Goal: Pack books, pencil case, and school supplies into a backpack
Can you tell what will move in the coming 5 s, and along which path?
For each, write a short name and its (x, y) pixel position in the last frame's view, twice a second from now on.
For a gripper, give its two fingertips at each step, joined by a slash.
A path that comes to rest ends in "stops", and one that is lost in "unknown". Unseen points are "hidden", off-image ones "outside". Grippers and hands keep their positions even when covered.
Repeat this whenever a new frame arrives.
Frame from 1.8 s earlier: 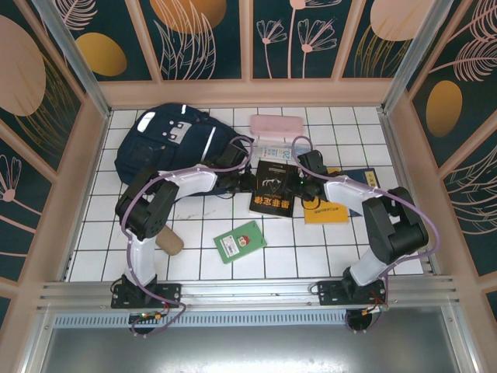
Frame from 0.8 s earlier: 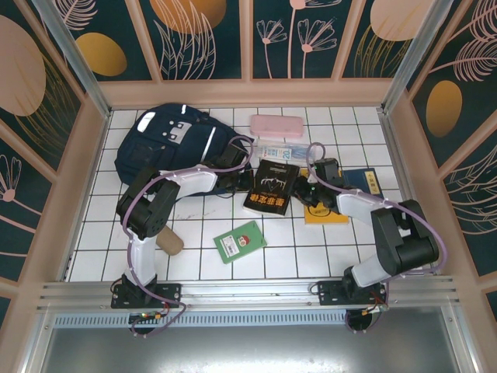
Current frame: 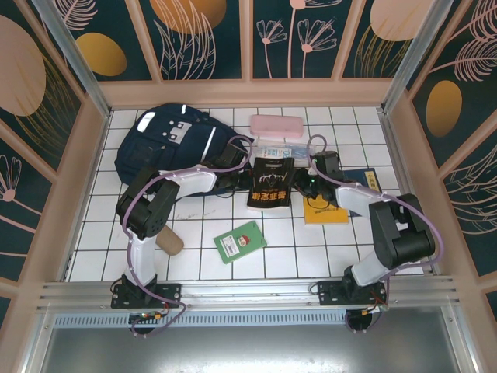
black book with orange title: (271, 183) (273, 185) (273, 185) (270, 182) (273, 179) (276, 177) (278, 175) (279, 173) (277, 169) (252, 162) (226, 155)
left gripper: (255, 178)/(253, 185) (257, 180)/(256, 186) (257, 180)/(256, 186) (254, 180)/(253, 186) (258, 184)/(257, 191) (250, 179)/(249, 185) (239, 171)/(237, 175) (231, 164)/(227, 167) (230, 162)/(227, 166) (220, 146)/(217, 149) (210, 130)/(208, 133)
right gripper: (292, 177)/(294, 185) (288, 181)/(291, 188) (287, 181)/(290, 187) (277, 180)/(285, 187) (276, 175)/(283, 181) (279, 173)/(285, 179) (282, 173)/(287, 179) (285, 173)/(290, 178) (283, 171)/(289, 176) (258, 164)/(262, 169) (232, 157)/(235, 162)

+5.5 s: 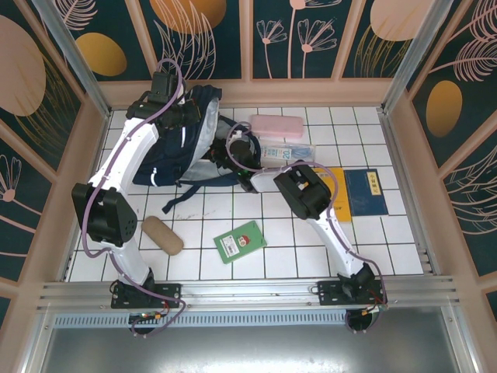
yellow book: (327, 194) (327, 194) (327, 194) (327, 194) (327, 194) (327, 194) (327, 194) (327, 194) (325, 194) (311, 192) (305, 192)
left gripper: (200, 113)/(199, 117) (200, 113)/(199, 117) (200, 113)/(199, 117) (200, 113)/(199, 117) (199, 113)/(199, 117) (200, 115)/(199, 119) (206, 125)/(206, 129) (225, 134)/(225, 139) (259, 158)/(259, 163) (270, 169)/(270, 173) (281, 168)/(281, 173)
right gripper: (206, 150)/(208, 155) (206, 149)/(208, 155) (201, 155)/(204, 160) (203, 152)/(206, 159) (203, 153)/(206, 159) (206, 153)/(209, 159) (238, 141)/(237, 148) (295, 159)/(294, 165) (314, 187)/(313, 193) (302, 189)/(302, 195) (309, 186)/(308, 192)

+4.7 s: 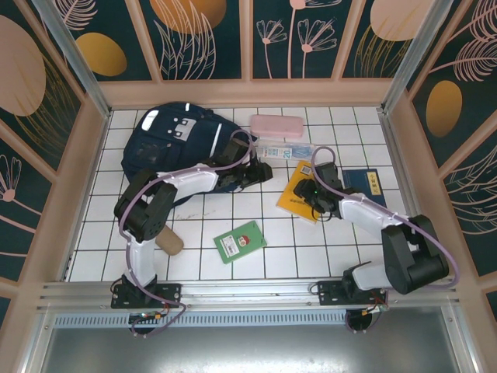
yellow book: (305, 192) (305, 192) (305, 192) (301, 190) (296, 189) (294, 189) (291, 189) (289, 189) (288, 189) stops
left gripper: (272, 171)/(272, 176) (287, 166)/(287, 171) (290, 171)/(290, 176) (285, 171)/(282, 180) (280, 172)/(275, 183) (282, 174)/(277, 182) (285, 176)/(279, 182) (286, 178)/(280, 182) (282, 179)/(276, 185) (278, 181)/(273, 187) (276, 180)/(270, 186)
right gripper: (296, 186)/(295, 193) (318, 186)/(316, 192) (317, 186)/(315, 192) (310, 182)/(309, 188) (303, 179)/(302, 185) (301, 179)/(301, 185) (300, 179)/(300, 185) (299, 179)/(299, 185) (298, 181)/(298, 187) (296, 182)/(297, 188) (293, 183)/(295, 189)

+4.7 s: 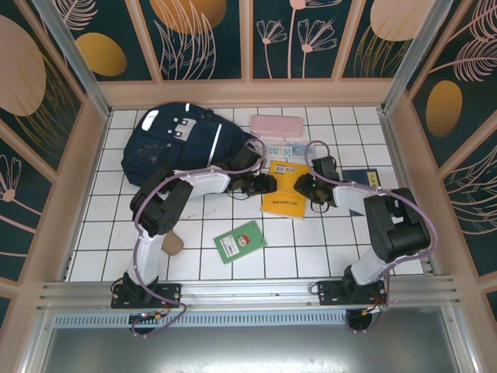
navy backpack: (186, 149) (186, 149) (186, 149) (186, 149) (186, 149) (186, 149) (186, 149) (186, 149) (189, 147) (196, 145) (200, 145)
yellow book: (286, 190) (283, 188) (281, 187) (283, 173) (286, 166) (292, 168) (297, 173) (297, 173) (270, 163) (234, 146) (207, 145)
left gripper: (276, 182)/(272, 188) (276, 178)/(269, 185) (274, 181)/(269, 187) (278, 170)/(272, 174) (279, 165)/(274, 168) (276, 155)/(268, 167) (247, 148)/(242, 156) (235, 163)/(231, 167) (222, 137)/(220, 142) (207, 120)/(207, 125) (208, 117)/(207, 122)
right gripper: (296, 183)/(297, 189) (291, 183)/(295, 189) (287, 182)/(293, 189) (295, 174)/(305, 190) (294, 169)/(301, 177) (299, 169)/(305, 175) (304, 173)/(309, 178) (304, 173)/(309, 178) (277, 163)/(283, 168) (241, 145)/(247, 151) (214, 153)/(217, 159)

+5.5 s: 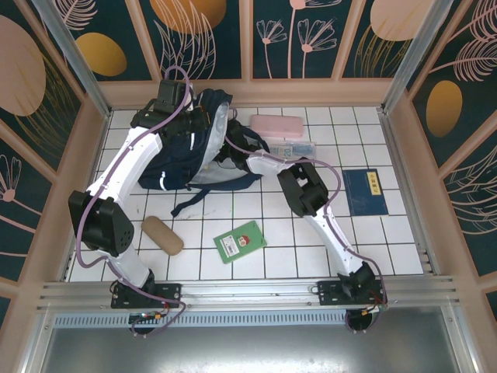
dark blue book with yellow label: (366, 192) (366, 192) (366, 192) (366, 192) (366, 192) (366, 192) (362, 192) (340, 192) (319, 192) (311, 192) (311, 192)
left gripper: (209, 117)/(208, 122) (209, 118)/(208, 122) (209, 118)/(208, 123) (208, 118)/(208, 123) (213, 124)/(212, 129) (222, 135)/(222, 140) (232, 140)/(233, 147) (250, 150)/(251, 157) (268, 161)/(269, 168) (289, 168)/(289, 175) (297, 173)/(296, 180)
right gripper: (211, 153)/(214, 159) (215, 154)/(217, 161) (216, 153)/(218, 159) (213, 151)/(216, 158) (235, 150)/(236, 156) (299, 156)/(298, 162) (350, 173)/(348, 179) (329, 174)/(327, 180) (307, 175)/(305, 181) (315, 186)/(313, 192) (317, 190)/(317, 196)

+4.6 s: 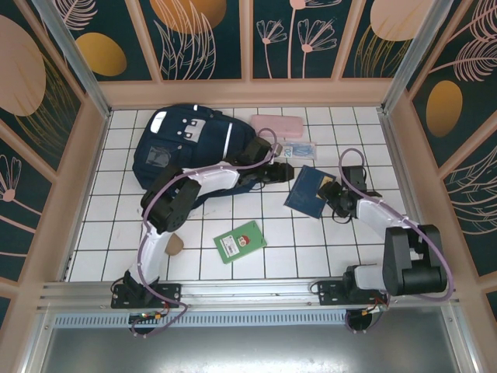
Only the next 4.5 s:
dark blue book with yellow label: (311, 192) (310, 192) (303, 186) (296, 185) (290, 184) (288, 183) (288, 183) (294, 185) (297, 186) (297, 186)
left gripper: (294, 169)/(294, 176) (297, 174)/(296, 181) (294, 170)/(290, 179) (298, 173)/(290, 183) (295, 171)/(291, 180) (291, 166)/(289, 174) (287, 160)/(286, 167) (290, 167)/(287, 175) (289, 169)/(287, 176) (294, 178)/(288, 185)
right gripper: (320, 189)/(318, 195) (316, 190)/(316, 196) (309, 186)/(311, 193) (304, 186)/(305, 193) (301, 187)/(303, 193) (299, 187)/(302, 193) (297, 187)/(300, 193) (305, 183)/(307, 190) (311, 183)/(311, 189) (311, 183)/(311, 189)

